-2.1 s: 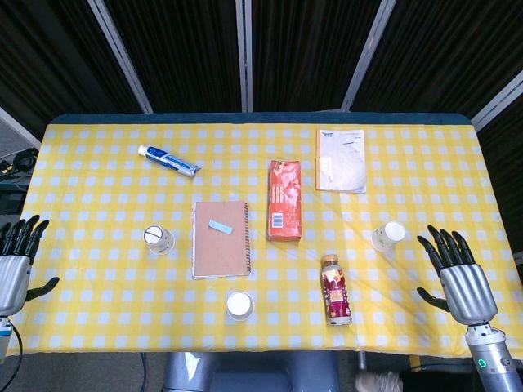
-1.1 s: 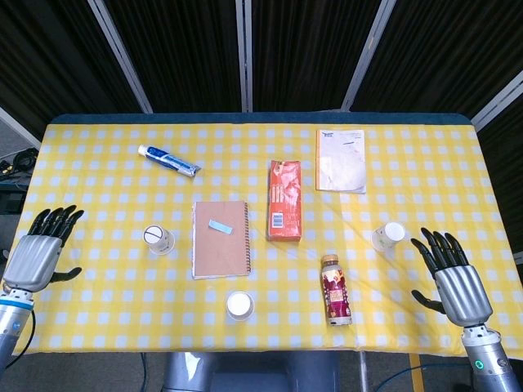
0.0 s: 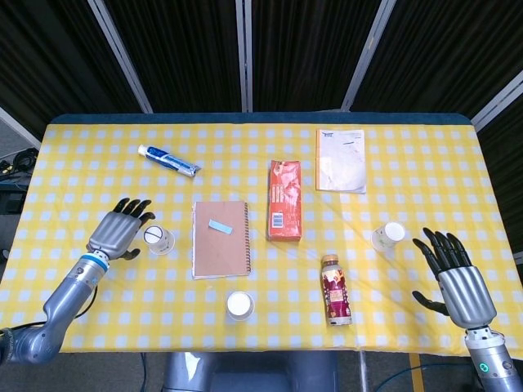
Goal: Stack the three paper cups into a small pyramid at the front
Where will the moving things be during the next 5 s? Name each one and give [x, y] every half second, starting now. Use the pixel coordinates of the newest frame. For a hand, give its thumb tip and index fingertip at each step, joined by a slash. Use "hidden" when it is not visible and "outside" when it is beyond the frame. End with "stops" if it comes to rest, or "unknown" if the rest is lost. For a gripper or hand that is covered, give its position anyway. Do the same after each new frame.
white paper cup with black line: [159, 239] [159, 240] [175, 256] [195, 300] [208, 310] [213, 307] stops
left robot hand: [140, 250]/[155, 216] [150, 249]/[159, 227] [163, 265]/[176, 244] [180, 309]/[198, 291] [193, 319]/[212, 302] [198, 316]/[219, 295] [189, 310]/[219, 272] [145, 289]/[160, 243] [99, 281]/[102, 231] [88, 278]/[88, 227] [89, 277]/[90, 226]
right robot hand: [413, 292]/[413, 239] [413, 292]/[414, 238] [414, 292]/[415, 238] [415, 291]/[417, 238] [417, 291]/[419, 237] [418, 291]/[420, 237] [417, 291]/[419, 237] [413, 291]/[413, 238] [401, 268]/[399, 221] [398, 245]/[394, 207] [399, 237]/[394, 209]

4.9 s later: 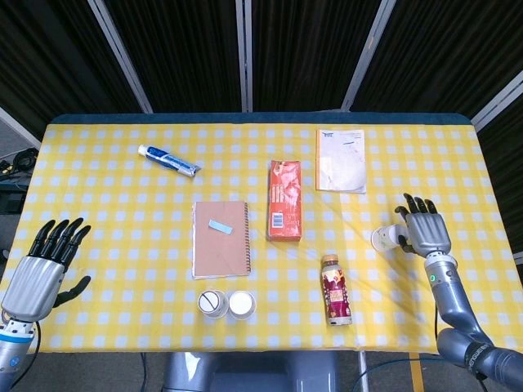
white paper cup: [389, 238] [387, 236] [387, 236] [387, 238] [371, 234] [310, 239] [279, 264] [259, 284] [248, 298] [241, 302] [240, 301]
right robot hand: [400, 237]/[395, 210] [391, 237]/[387, 206] [393, 245]/[388, 214] [393, 246]/[390, 223] [378, 243]/[373, 220] [320, 251]/[312, 226] [291, 274]/[279, 250] [273, 293]/[259, 270] [261, 305]/[246, 283] [255, 309]/[239, 287] [253, 307]/[238, 286]

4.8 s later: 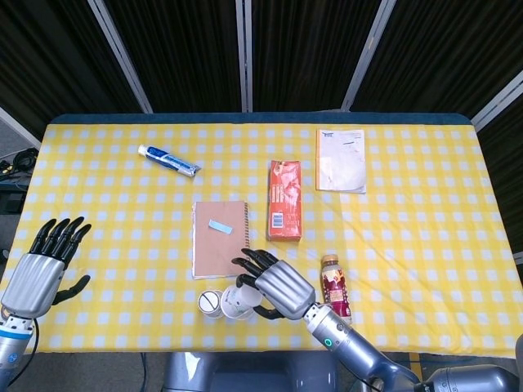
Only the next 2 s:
white paper cup: [241, 301] [239, 301] [233, 302] stops
right robot hand: [254, 307]/[239, 286] [252, 307]/[237, 287] [248, 311]/[226, 279] [258, 302]/[234, 265] [320, 266]/[304, 225]

